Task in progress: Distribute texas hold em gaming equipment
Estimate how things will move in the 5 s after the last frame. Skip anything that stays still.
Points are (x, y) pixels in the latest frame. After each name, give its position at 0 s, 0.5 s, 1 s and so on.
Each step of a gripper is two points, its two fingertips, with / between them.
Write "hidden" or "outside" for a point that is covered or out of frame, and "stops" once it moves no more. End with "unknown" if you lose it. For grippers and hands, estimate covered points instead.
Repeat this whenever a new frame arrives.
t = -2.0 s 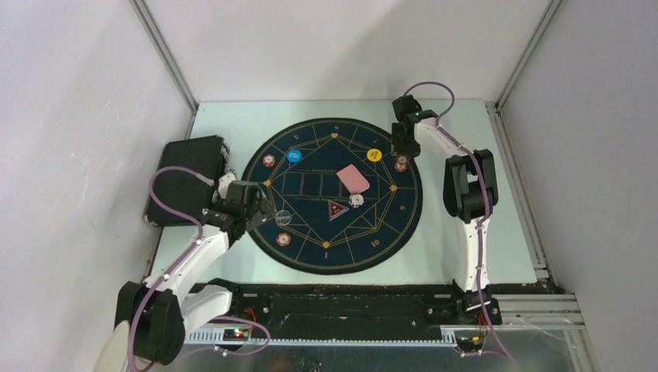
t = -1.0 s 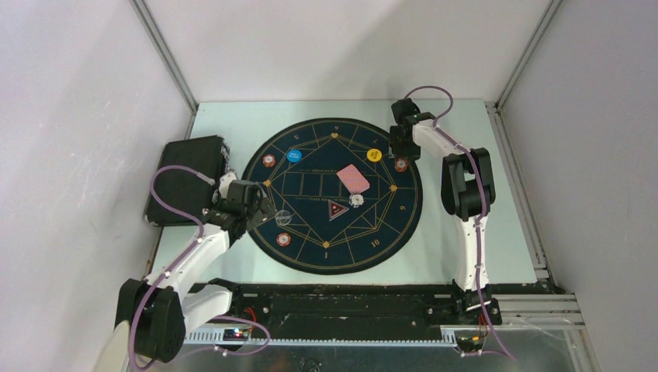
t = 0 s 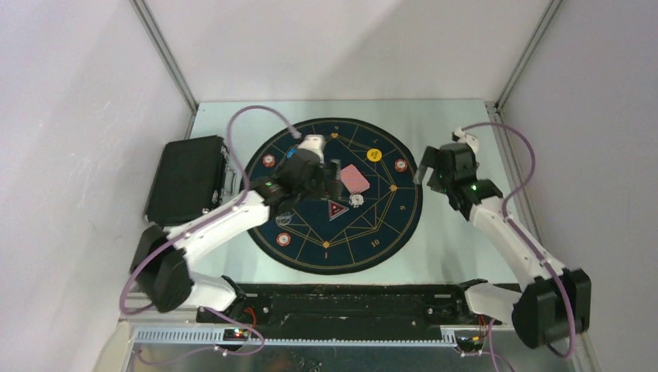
robot's left gripper: (311, 185)/(339, 187) (344, 186)/(371, 192) (344, 195)/(369, 202) (345, 195)/(366, 202) (347, 197)/(364, 204) (349, 199)/(360, 203) (349, 199)/(360, 202) (348, 192)/(359, 196) (297, 226)/(309, 226) (269, 235)/(280, 231) (262, 231)/(273, 226)
robot's right gripper: (420, 173)/(449, 183) (437, 173)/(463, 188) stops

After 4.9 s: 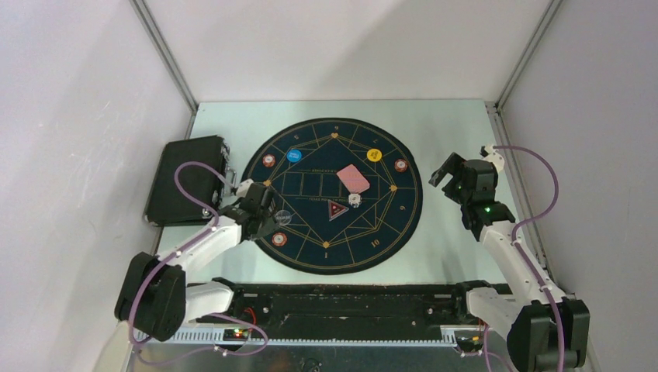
robot's left gripper: (263, 232)/(273, 226) (262, 232)/(272, 227) (258, 232)/(279, 221) (280, 192)/(309, 186) (333, 187)/(361, 191) (346, 191)/(369, 196) (345, 195)/(367, 200) (347, 199)/(362, 203) stops

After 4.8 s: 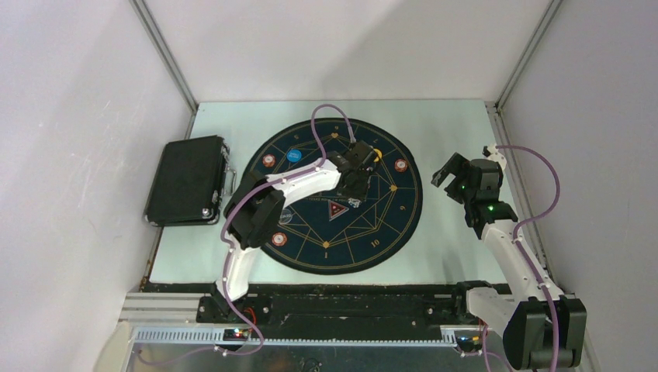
white poker chip: (355, 200) (355, 200) (355, 200) (355, 200) (355, 200) (355, 200) (355, 200) (351, 197) (312, 187) (274, 177) (255, 170)
robot's left gripper: (351, 197)/(362, 199) (350, 197)/(361, 200) (349, 196)/(366, 200) (347, 199)/(365, 203) (349, 200)/(362, 203) (350, 201)/(361, 203) (350, 200)/(361, 202) (350, 198)/(361, 201) (340, 189)/(352, 191) (268, 181)/(279, 177) (249, 169)/(259, 165)

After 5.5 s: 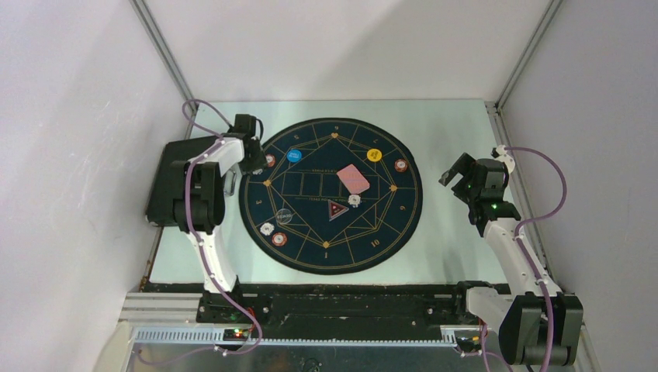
white poker chip: (355, 200) (355, 200) (355, 200) (355, 200) (355, 200) (355, 200) (355, 200) (355, 200) (357, 200) (364, 195) (391, 186)
robot's left gripper: (253, 173)/(263, 169) (256, 172)/(266, 168) (251, 174)/(270, 168) (248, 172)/(273, 164) (240, 181)/(267, 168) (241, 201)/(266, 186) (243, 200)/(267, 186) stops
robot's right gripper: (445, 174)/(469, 192) (445, 174)/(469, 192) (446, 174)/(470, 192) (443, 173)/(468, 189) (365, 180)/(395, 180) (339, 190)/(366, 189) (346, 200)/(367, 199) (347, 200)/(364, 200) (350, 199)/(362, 199) (359, 195)/(370, 194) (387, 187)/(399, 188)

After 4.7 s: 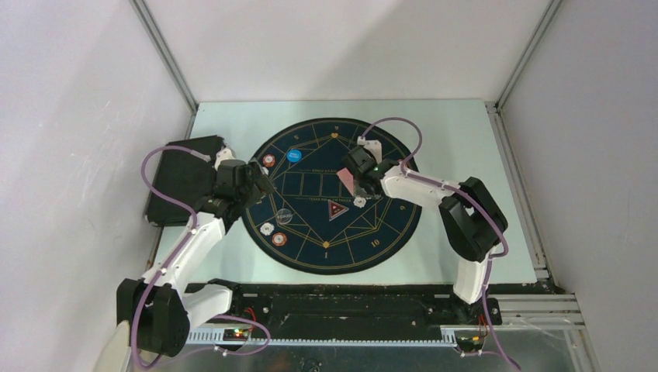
white poker chip: (368, 192) (403, 183) (403, 180) (403, 180) (403, 180) hidden hidden hidden hidden (403, 180) (403, 180)
white poker chip: (360, 201) (360, 201) (360, 201) (360, 201) (360, 201) (360, 201) (360, 201) (360, 201) (364, 197) (395, 185) (405, 176)
robot's right gripper: (363, 191)/(375, 190) (398, 181)/(410, 183) (400, 177)/(411, 179) (399, 178)/(410, 180) (394, 179)/(414, 181) (357, 192)/(380, 189) (350, 204)/(368, 200) (353, 202)/(365, 200) (359, 197)/(369, 196) (388, 183)/(398, 184) (402, 172)/(413, 174)

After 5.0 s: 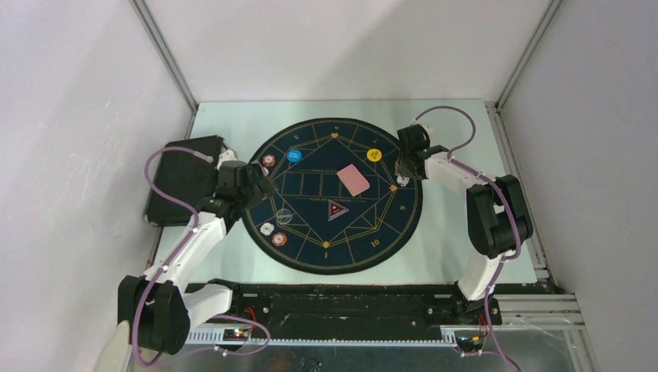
robot's left gripper: (249, 199)/(273, 185) (250, 200)/(274, 186) (250, 200)/(274, 186) (254, 201)/(278, 187) (259, 204)/(284, 192) (259, 222)/(284, 210) (258, 223)/(284, 211) (258, 224)/(283, 211) (258, 225)/(283, 212) (259, 224)/(284, 212) (262, 220)/(287, 208)
robot's right gripper: (402, 172)/(413, 174) (402, 178)/(411, 179) (397, 175)/(414, 178) (385, 160)/(414, 162) (369, 162)/(397, 157) (341, 175)/(363, 159) (341, 182)/(360, 165) (346, 186)/(366, 170) (348, 186)/(364, 176) (348, 186)/(363, 177) (350, 193)/(365, 184)

